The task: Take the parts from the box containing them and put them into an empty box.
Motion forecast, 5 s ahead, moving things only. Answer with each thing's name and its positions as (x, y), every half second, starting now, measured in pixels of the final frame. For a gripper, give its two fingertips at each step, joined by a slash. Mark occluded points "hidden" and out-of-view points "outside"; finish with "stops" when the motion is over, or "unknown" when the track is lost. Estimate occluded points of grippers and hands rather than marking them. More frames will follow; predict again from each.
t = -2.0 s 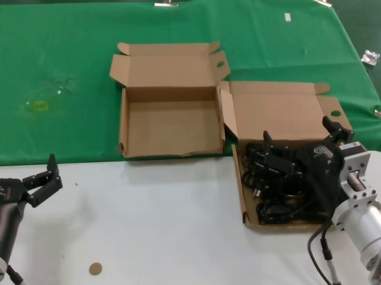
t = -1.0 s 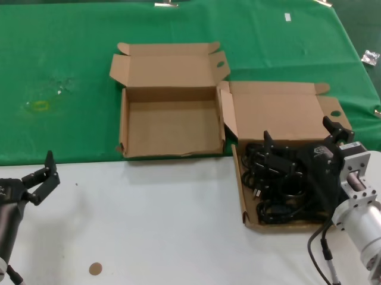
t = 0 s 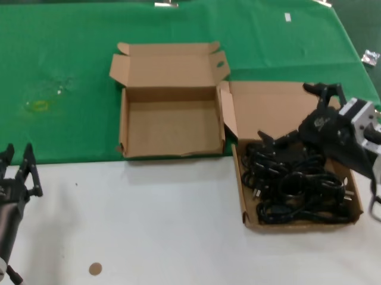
bundled black power cord: (314, 187) (314, 187) (314, 187) (314, 187) (313, 186) (306, 183) (288, 166) (262, 117) (223, 101) (204, 100) (184, 100)
robot's left gripper: (11, 149)/(34, 148) (19, 148)/(26, 147) stops
robot's right gripper: (263, 134)/(305, 88) (296, 174)/(313, 116) (309, 202)/(312, 143) (304, 204)/(305, 151) (303, 201)/(303, 159) (301, 192)/(301, 173) (298, 170)/(298, 161) (268, 124)/(268, 119) (223, 107)/(223, 102) (189, 99)/(189, 94) (177, 104)/(177, 99)

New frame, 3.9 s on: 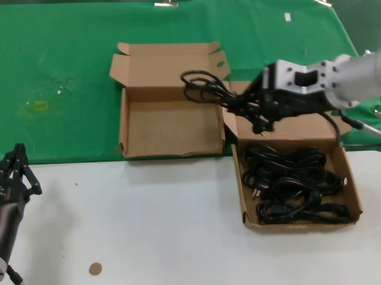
bundled black power cord: (227, 101) (207, 100) (188, 100) (175, 100) (182, 104) (176, 115) stops
robot's left gripper: (20, 147)/(25, 147) (20, 147)/(25, 147) (20, 147)/(25, 147) (20, 147)/(25, 147) (20, 147)/(25, 147) (20, 147)/(25, 147) (20, 147)/(26, 147) (18, 148)/(28, 147) (6, 151)/(39, 149) outside/(48, 151) outside/(53, 154)
robot's right gripper: (232, 110)/(232, 105) (194, 100)/(194, 94) (178, 102)/(178, 97) (178, 108)/(178, 103) (179, 107)/(179, 100) (183, 109)/(184, 91) (186, 113)/(189, 71) (172, 122)/(183, 68) (164, 124)/(190, 68) (177, 118)/(216, 72) (210, 118)/(260, 86)

